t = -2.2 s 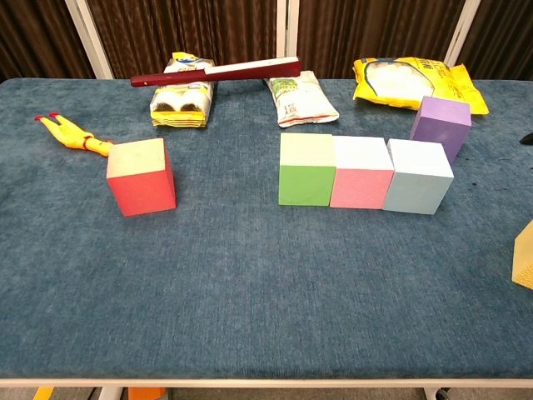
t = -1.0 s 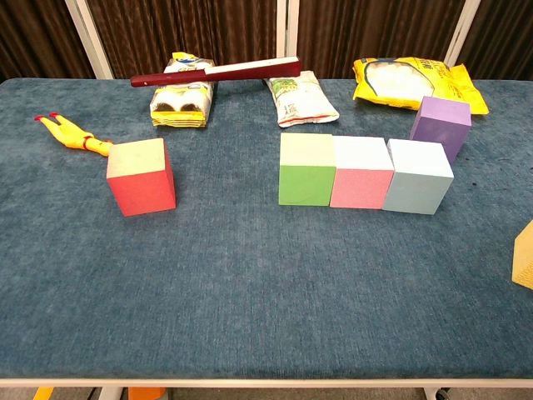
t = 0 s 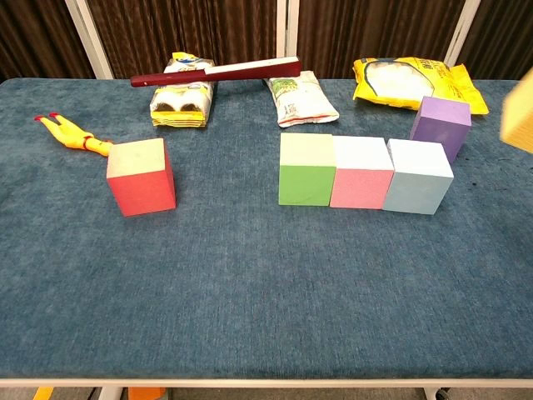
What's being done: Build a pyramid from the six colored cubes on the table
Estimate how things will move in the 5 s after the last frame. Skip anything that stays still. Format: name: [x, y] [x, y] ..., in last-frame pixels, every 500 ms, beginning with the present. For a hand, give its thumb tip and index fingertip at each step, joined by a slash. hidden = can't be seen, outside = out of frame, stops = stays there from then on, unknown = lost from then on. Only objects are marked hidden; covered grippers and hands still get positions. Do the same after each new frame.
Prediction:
yellow cube: [531, 109] [450, 84] [410, 84] [398, 112] [397, 122] [396, 123] [398, 126] stops
right robot hand: outside [443, 88]/[400, 0] [435, 97]/[387, 9] [424, 125]/[372, 39] [422, 134]/[368, 50] [421, 136]/[367, 51] [422, 140]/[367, 58] [424, 144]/[368, 62] [425, 144]/[367, 63] [414, 139]/[359, 54] [402, 134]/[352, 45]

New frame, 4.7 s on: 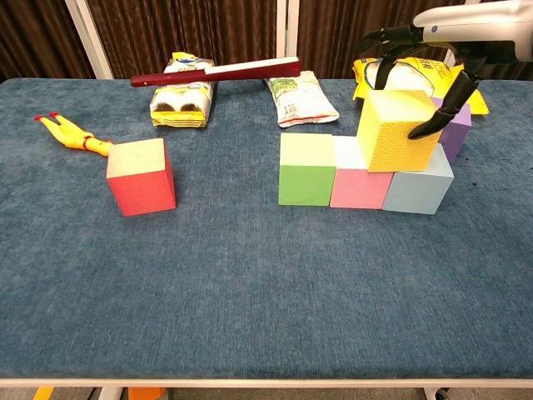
red cube: [142, 177] [142, 177] [142, 177] [142, 177] [142, 177] [142, 177] [142, 177] [142, 177] [142, 177] [141, 175] [167, 144]
left robot hand: outside outside outside outside outside outside [60, 201]/[72, 98] [125, 195]/[129, 109] [139, 194]/[134, 115] [144, 186]/[136, 113] [168, 151]/[166, 77]
right robot hand: [409, 137]/[356, 51] [399, 133]/[350, 43] [400, 136]/[351, 47] [405, 138]/[356, 52] [432, 119]/[384, 25] outside outside outside outside outside outside

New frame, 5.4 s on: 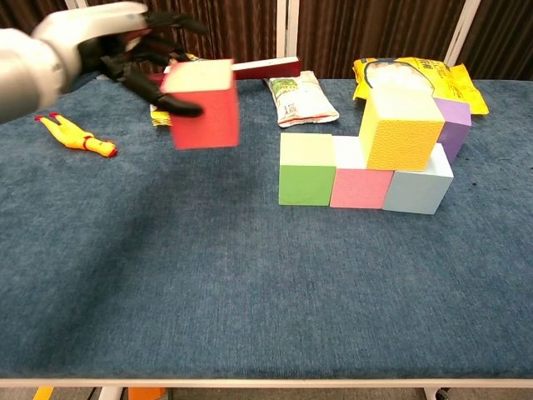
red cube: [202, 104] [278, 98] [305, 115] [326, 120] [334, 124] [336, 127] stops
left robot hand: [202, 111]/[207, 32] [283, 101]/[271, 33] [312, 120]/[296, 47] [332, 127]/[318, 53] [341, 130]/[327, 58] [342, 135]/[331, 61] [345, 133]/[332, 62] [345, 135]/[329, 63] [343, 140]/[333, 62] [337, 142]/[329, 59] [241, 137]/[239, 47]

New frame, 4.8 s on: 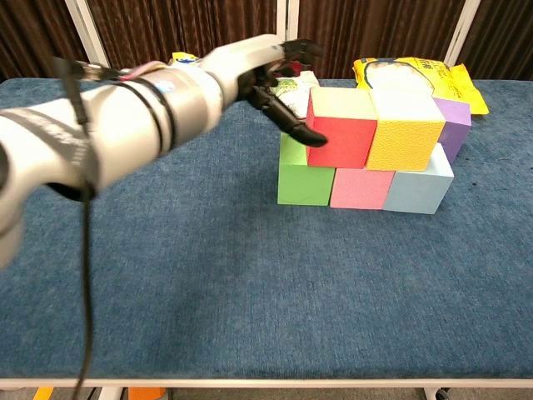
purple cube: [440, 130] [440, 130] [440, 130] [440, 130] [442, 123] [466, 60] [433, 0] [391, 42] [388, 57] [388, 66] [388, 60]
left robot hand: [326, 141]/[321, 53] [113, 130]/[116, 38] outside outside outside outside outside outside outside outside outside
right robot hand: outside outside outside [461, 124]/[452, 56] [448, 123]/[446, 56] [475, 58]/[472, 11] outside [410, 37]/[371, 0] [405, 52]/[365, 0] [402, 62]/[363, 0] [402, 56]/[364, 0]

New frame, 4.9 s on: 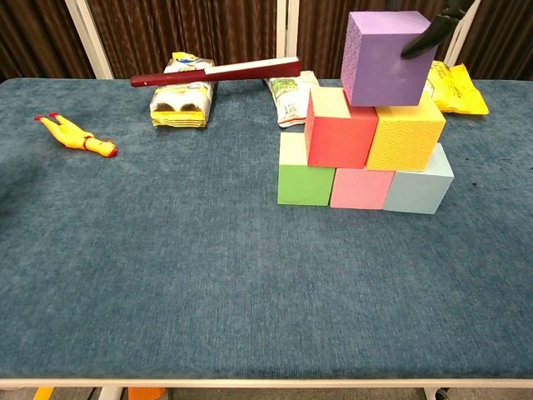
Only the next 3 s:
purple cube: [388, 58] [387, 66] [385, 69] [381, 72] stops
right robot hand: [402, 55]/[364, 0] [399, 62]/[362, 0] [396, 66]/[359, 0] [391, 68]/[355, 0] [393, 76]/[356, 0] [396, 68]/[361, 0] [476, 45]/[454, 0]

